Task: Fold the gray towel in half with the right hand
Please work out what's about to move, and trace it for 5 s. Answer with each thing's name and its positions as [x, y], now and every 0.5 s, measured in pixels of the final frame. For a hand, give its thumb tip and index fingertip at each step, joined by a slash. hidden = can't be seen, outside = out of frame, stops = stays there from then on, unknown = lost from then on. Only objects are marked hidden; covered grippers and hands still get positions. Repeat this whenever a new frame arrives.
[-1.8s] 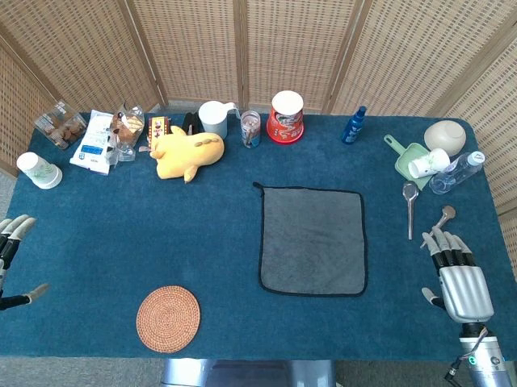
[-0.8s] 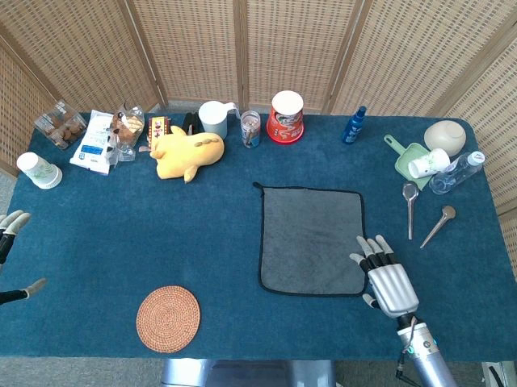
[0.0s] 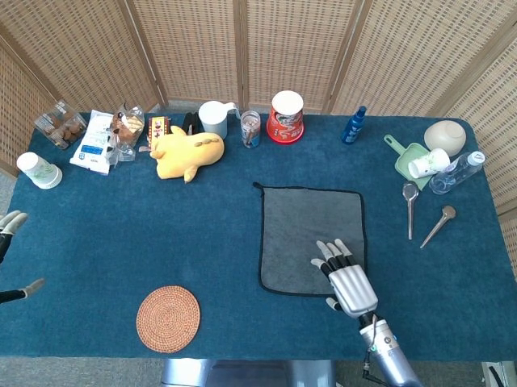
gray and blue towel: [313, 241] [313, 241] [313, 241] [313, 240] [313, 239] [313, 239] [313, 238] [312, 231] [312, 225] [312, 220] [312, 215]
right robot hand: [327, 299]/[312, 261] [317, 299]/[300, 263] [311, 297]/[293, 264] [308, 290]/[294, 265] [307, 286]/[298, 273] [306, 286]/[303, 282] [306, 283]/[304, 281] [305, 260]/[303, 257] [302, 240]/[300, 237] [297, 226]/[294, 221] [293, 211]/[290, 207]

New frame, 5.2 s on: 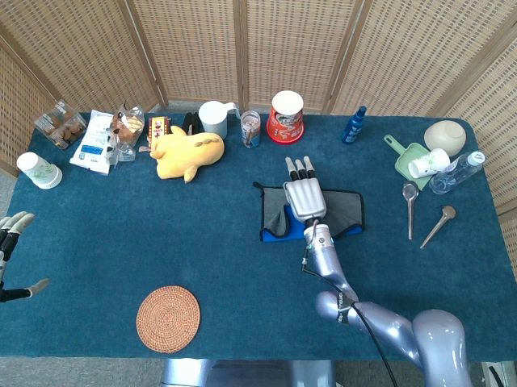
right robot hand: [291, 205]/[288, 201] [295, 210]/[284, 160] [288, 211]/[276, 162] [296, 230]/[280, 181] [313, 241]/[293, 194] [319, 244]/[299, 200] [319, 238]/[305, 209] [319, 228]/[313, 219] [328, 213]/[325, 209] [339, 201]/[334, 183] [346, 198]/[340, 154]

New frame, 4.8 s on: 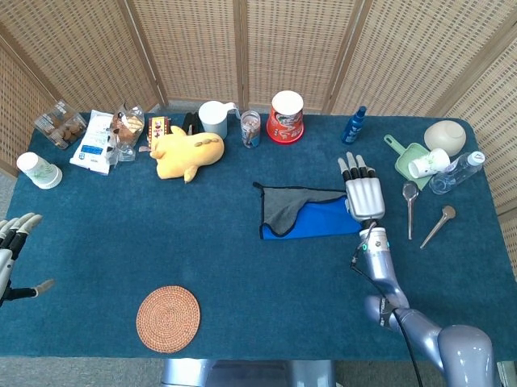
right robot hand: [347, 200]/[339, 160] [345, 195]/[342, 146] [322, 218]/[313, 177] [302, 236]/[290, 201] [292, 241]/[281, 209] [289, 237]/[280, 208] [282, 236]/[275, 207] [277, 231]/[275, 218] [273, 234]/[267, 211] [272, 237]/[264, 201] [272, 234]/[266, 212]

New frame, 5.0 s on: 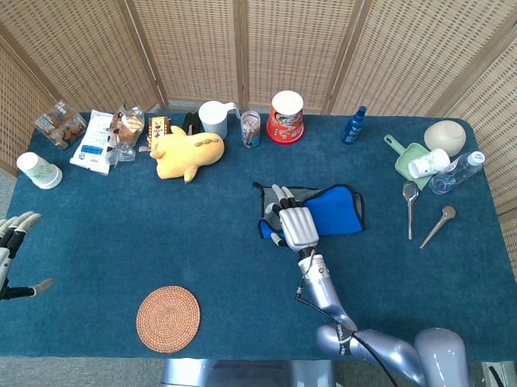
right robot hand: [272, 234]/[266, 212] [271, 228]/[267, 218] [273, 229]/[269, 222] [272, 227]/[269, 222] [268, 215]/[265, 212] [263, 209]/[260, 205] [256, 205]/[253, 200] [257, 208]/[249, 176] [259, 210]/[252, 160] [277, 224]/[268, 170] [324, 242]/[319, 188]

